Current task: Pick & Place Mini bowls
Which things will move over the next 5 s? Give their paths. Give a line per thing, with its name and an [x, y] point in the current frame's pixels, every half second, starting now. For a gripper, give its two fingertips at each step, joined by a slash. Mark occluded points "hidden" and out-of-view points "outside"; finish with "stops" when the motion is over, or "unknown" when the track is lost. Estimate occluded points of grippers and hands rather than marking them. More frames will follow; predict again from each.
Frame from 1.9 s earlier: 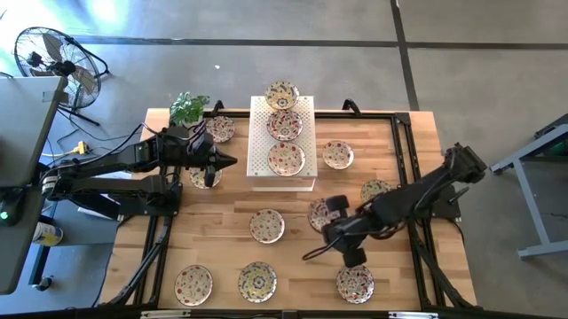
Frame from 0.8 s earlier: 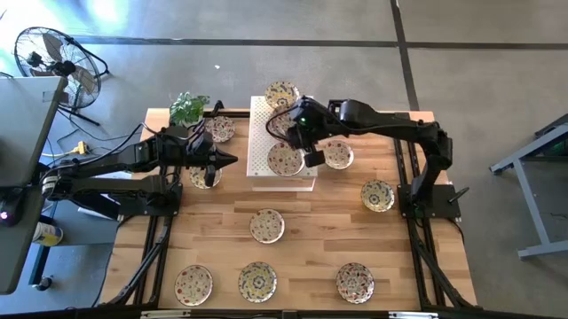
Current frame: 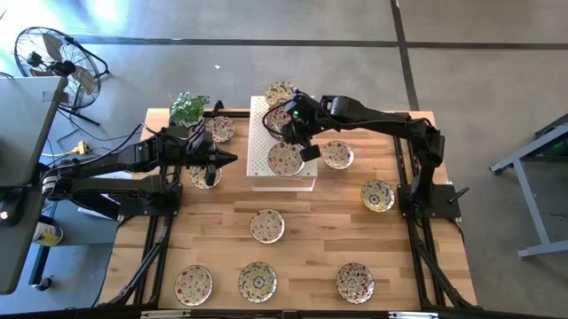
robot's left gripper: [237, 158]/[237, 158] [237, 157]/[237, 157] [237, 157]/[237, 157] [237, 157]/[237, 157] [237, 157]/[237, 157] [237, 157]/[237, 157] [239, 160]/[239, 160] [240, 172]/[240, 172] [245, 198]/[246, 199] [245, 207]/[252, 210] [252, 213]/[257, 217]
robot's right gripper: [289, 136]/[288, 135] [290, 137]/[290, 135] [290, 138]/[288, 133] [287, 130]/[286, 124] [275, 139]/[275, 139] [279, 131]/[279, 130] [310, 125]/[310, 125] [331, 154]/[331, 154] [350, 146]/[350, 146] stops

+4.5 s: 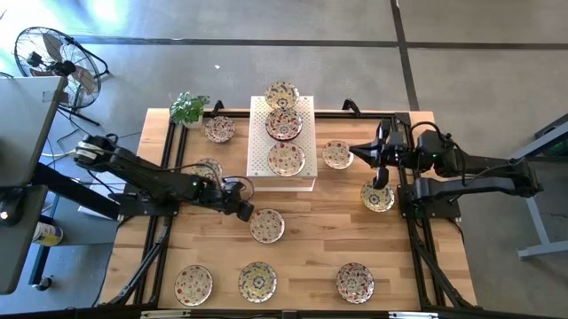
cream mini bowl with red and green flowers: [267, 226] [267, 226] [264, 227] [264, 222] [270, 177] [276, 153] [283, 154] stops
robot's left gripper: [245, 207]/[252, 210] [252, 213]/[257, 217] [253, 218]/[254, 218] [256, 212]/[256, 212] [254, 158]/[254, 158] [262, 147]/[262, 147] [268, 150]/[269, 150] [269, 150]/[269, 150] [266, 150]/[272, 150] [272, 146]/[273, 146] [285, 142]/[285, 142]

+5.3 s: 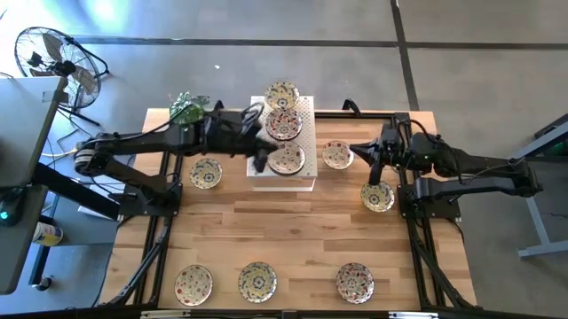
yellow and blue patterned mini bowl: [377, 195] [377, 195] [377, 195] [377, 195] [377, 195] [377, 195] [377, 195] [377, 195] [376, 195] [374, 195] [352, 169]
robot's left gripper: [278, 146]/[278, 146] [254, 136]/[254, 136] [249, 135]/[249, 135] stops
robot's right gripper: [349, 147]/[349, 147] [354, 160]/[354, 160] [349, 172]/[349, 172] [348, 180]/[348, 180] [344, 176]/[344, 176] [367, 180]/[368, 178] [367, 187]/[367, 178] [370, 186]/[368, 179] [377, 191]/[377, 189] [379, 189]/[379, 189] [369, 170]/[369, 170]

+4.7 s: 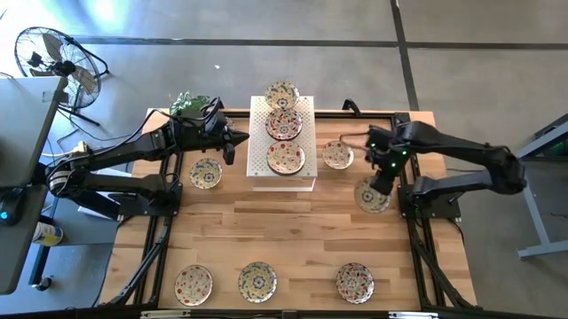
yellow and blue patterned mini bowl: [373, 195] [338, 151] [299, 108] [293, 86] [292, 80] [287, 83] [285, 88] [285, 88] stops
robot's right gripper: [378, 185]/[378, 185] [351, 150]/[352, 150] [308, 107]/[308, 106] [305, 89]/[306, 89] [303, 81]/[303, 81] [298, 86]/[299, 86] stops

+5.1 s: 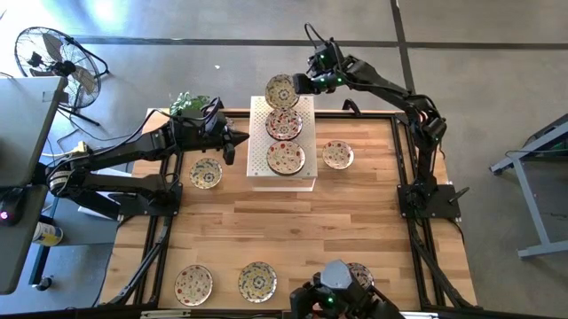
robot's left gripper: [249, 135]/[249, 135] [249, 135]/[249, 135] [249, 135]/[249, 135] [249, 135]/[249, 135] [250, 135]/[250, 135] [246, 144]/[246, 144] [217, 169]/[217, 169] [214, 179]/[217, 181] [206, 151]/[211, 156] [205, 150]/[207, 156] [206, 156]/[207, 162]
robot's right gripper: [295, 90]/[297, 90] [296, 89]/[296, 89] [295, 86]/[299, 86] [296, 101]/[296, 101] [319, 120]/[319, 120] [343, 117]/[343, 117] stops

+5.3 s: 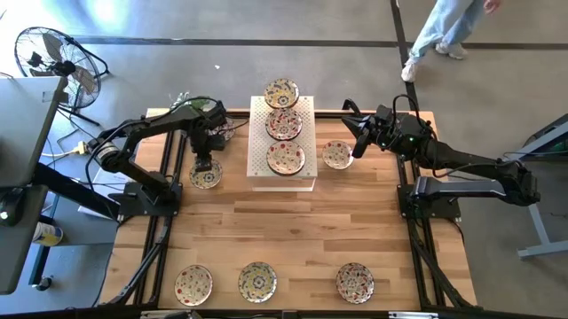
yellow, green and blue patterned mini bowl: [206, 174] [206, 175] [207, 176] [209, 174] [218, 154] [244, 118] [271, 82] [274, 85] [278, 89] stops
robot's left gripper: [206, 159]/[206, 163] [207, 160]/[207, 163] [212, 158]/[212, 164] [210, 165]/[210, 165] [215, 141]/[215, 141] [233, 84]/[234, 84] [260, 83]/[260, 83] [264, 88]/[264, 88] [265, 90]/[267, 89] [265, 88]/[270, 88] [260, 96]/[260, 96]

